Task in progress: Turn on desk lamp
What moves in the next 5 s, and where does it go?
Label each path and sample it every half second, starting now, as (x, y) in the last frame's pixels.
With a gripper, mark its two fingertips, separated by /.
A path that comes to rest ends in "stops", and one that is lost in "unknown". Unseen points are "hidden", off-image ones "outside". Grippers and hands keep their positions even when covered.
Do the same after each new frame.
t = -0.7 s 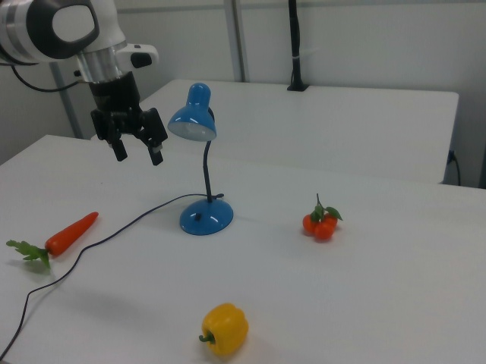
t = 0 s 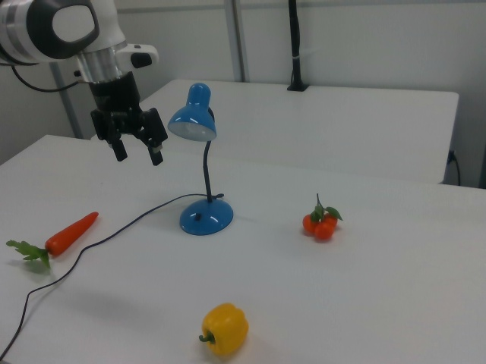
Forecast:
black two-finger robot gripper: (122, 159)/(158, 164) (121, 161)/(153, 165) (120, 162)/(148, 166) (130, 171)/(149, 174) (145, 182)/(151, 183) (159, 193)/(163, 193) (173, 204)/(177, 204) (186, 212)/(189, 212) (191, 212)/(195, 212) (194, 214)/(197, 214) (196, 216)/(199, 216)

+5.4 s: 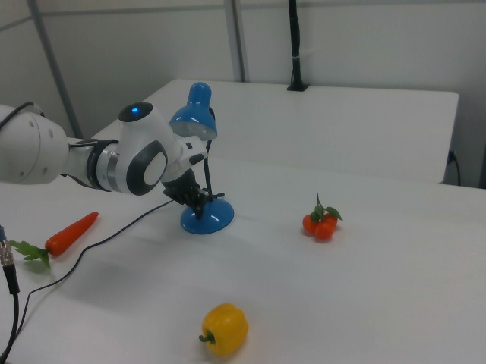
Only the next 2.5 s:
black two-finger robot gripper: (197, 218)/(200, 218) (189, 216)/(192, 216) (180, 214)/(183, 214) (167, 208)/(175, 209) (143, 189)/(165, 191) (119, 170)/(155, 173)

